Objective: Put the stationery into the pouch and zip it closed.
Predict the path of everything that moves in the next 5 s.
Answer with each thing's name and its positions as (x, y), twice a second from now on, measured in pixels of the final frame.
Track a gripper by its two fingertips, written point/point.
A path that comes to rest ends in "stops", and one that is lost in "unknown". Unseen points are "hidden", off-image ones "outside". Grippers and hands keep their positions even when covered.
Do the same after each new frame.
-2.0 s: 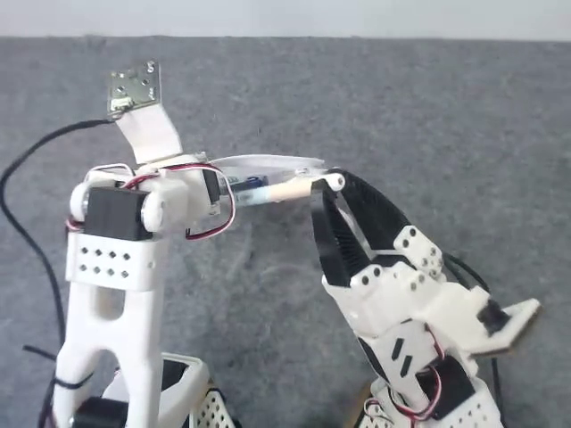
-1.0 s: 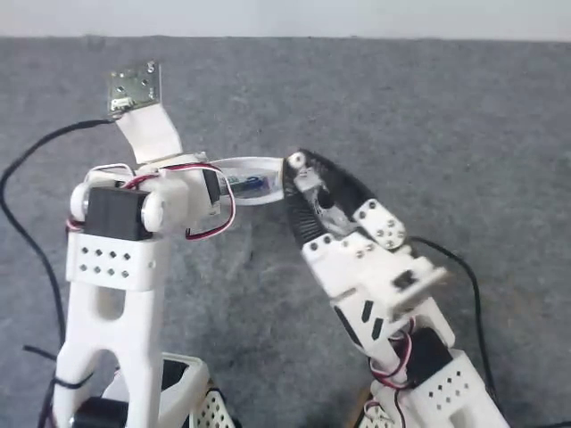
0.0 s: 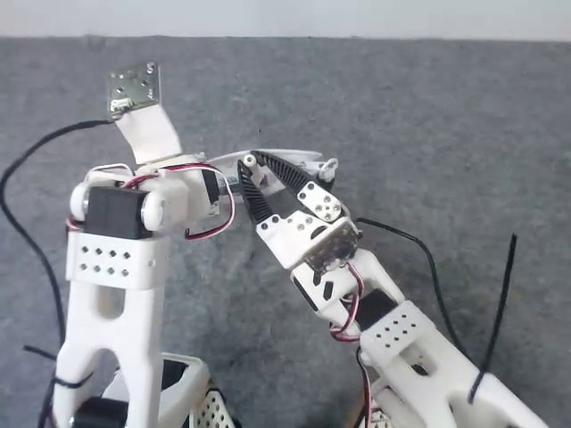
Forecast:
translucent white zipper pouch: (249, 175) (250, 177) (235, 179) (226, 177) (220, 175) (220, 175) (220, 174) (221, 175) (222, 180) (224, 190) (235, 195)
peach and blue pen: (252, 169) (241, 185) (229, 187) (221, 187) (215, 186) (215, 185) (215, 185) (215, 185) (216, 188) (216, 193) hidden
left gripper: (183, 191)/(219, 182) (183, 191)/(219, 182) (169, 189)/(205, 179) (161, 189)/(197, 177) (155, 188)/(191, 176) (155, 188)/(191, 176) (155, 188)/(191, 176) (155, 188)/(191, 176) (155, 187)/(191, 176) (157, 181)/(194, 175) (171, 175)/(211, 176)
right gripper: (239, 160)/(252, 151) (250, 161)/(277, 136) (270, 189)/(287, 170) (275, 204)/(297, 181) (277, 211)/(307, 185) (282, 200)/(313, 177) (285, 195)/(314, 174) (284, 196)/(307, 176) (281, 210)/(301, 193) (268, 255)/(285, 239) (250, 305)/(262, 287)

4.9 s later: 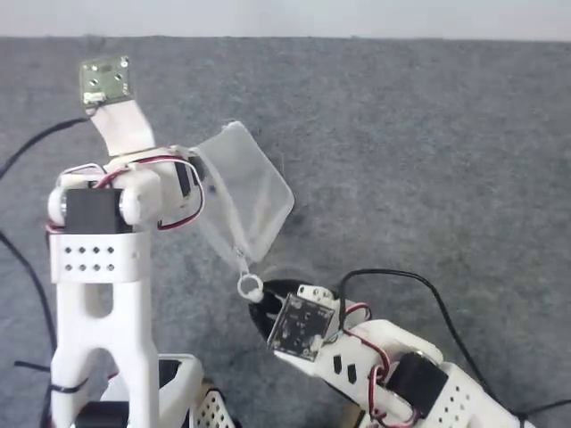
translucent white zipper pouch: (230, 193) (256, 203) (277, 207) (287, 204) (312, 206) (340, 211) (366, 216) (383, 221) (386, 233) (386, 234) (382, 226)
peach and blue pen: hidden (267, 225) hidden hidden hidden hidden hidden (349, 220) (352, 231) (352, 231) hidden
left gripper: (162, 172)/(202, 170) (205, 184)/(247, 198) (237, 199)/(283, 227) (238, 212)/(290, 245) (231, 218)/(285, 251) (247, 226)/(297, 263) (264, 235)/(309, 276) (285, 235)/(325, 278) (317, 240)/(351, 289) (332, 227)/(366, 273) (351, 239)/(355, 260)
right gripper: (251, 301)/(263, 284) (245, 319)/(256, 301) (242, 325)/(252, 308) (241, 320)/(254, 301) (251, 303)/(268, 277) (290, 284)/(310, 261) (330, 266)/(353, 248) (357, 257)/(382, 242) (366, 270)/(391, 255) (365, 271)/(391, 256) (354, 280)/(378, 263)

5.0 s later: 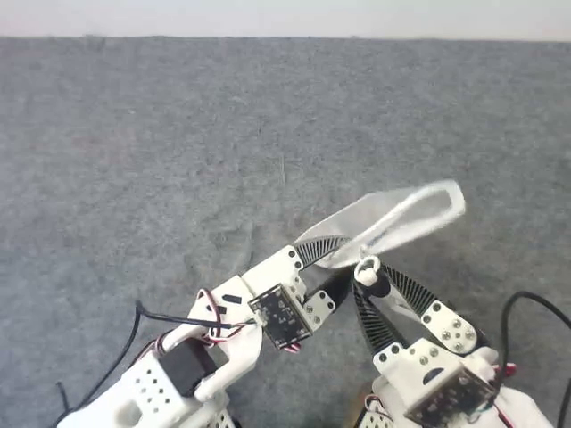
translucent white zipper pouch: (382, 226) (373, 214) (370, 208) (369, 205) (369, 202) (374, 201) (379, 201) (373, 195) (341, 177) (254, 158) (195, 157)
left gripper: (351, 239)/(355, 260) (335, 229)/(351, 245) (336, 224)/(346, 241) (336, 224)/(346, 240) (337, 224)/(346, 241) (341, 225)/(348, 241) (344, 226)/(349, 242) (333, 219)/(340, 232) (296, 198)/(306, 207) (220, 172)/(233, 175) (183, 163)/(197, 166)
right gripper: (354, 280)/(378, 263) (375, 218)/(401, 203) (385, 206)/(413, 189) (393, 198)/(419, 180) (416, 181)/(444, 166) (448, 159)/(474, 148) (473, 150)/(497, 143) (461, 164)/(481, 159) (428, 174)/(452, 172) (410, 175)/(444, 178) (409, 173)/(444, 177)

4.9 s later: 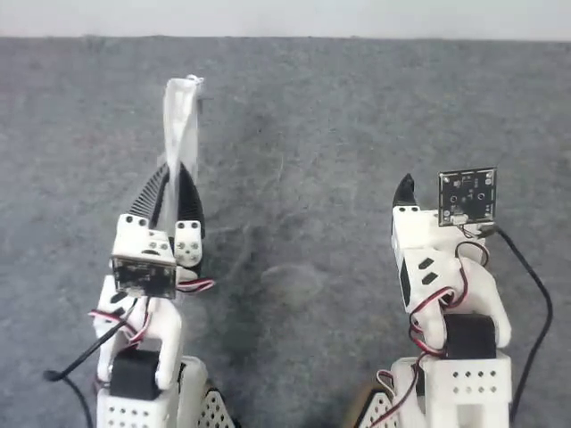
translucent white zipper pouch: (180, 153) (252, 169) (269, 235) (266, 259) (263, 278) (260, 296) (259, 304) stops
peach and blue pen: hidden hidden (266, 251) hidden hidden (256, 296) stops
left gripper: (168, 161)/(181, 161) (244, 171)/(261, 184) (263, 195)/(313, 223) (236, 185)/(288, 203) (212, 173)/(245, 184) (187, 160)/(203, 164) (179, 153)/(187, 154) (181, 154)/(187, 154) (179, 161)/(185, 161) (179, 185)/(185, 185) (185, 230)/(192, 230)
right gripper: (409, 173)/(444, 177) (409, 173)/(444, 177) (404, 176)/(440, 179) (404, 176)/(440, 179) (403, 173)/(428, 176) (403, 171)/(416, 172) (401, 166)/(410, 166) (399, 168)/(407, 168) (396, 181)/(404, 181) (398, 205)/(406, 205) (395, 250)/(403, 250)

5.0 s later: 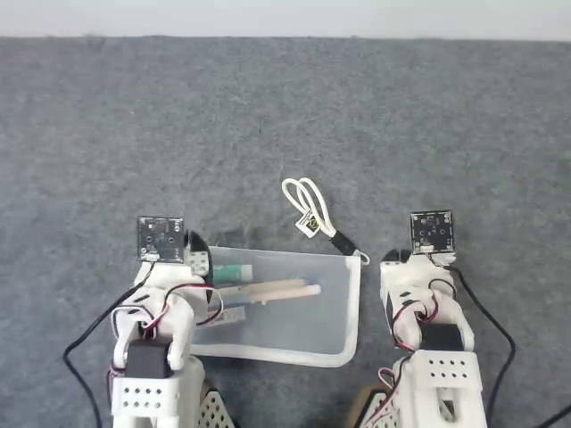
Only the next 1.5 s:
left gripper: (185, 230)/(192, 230) (186, 263)/(194, 264) stops

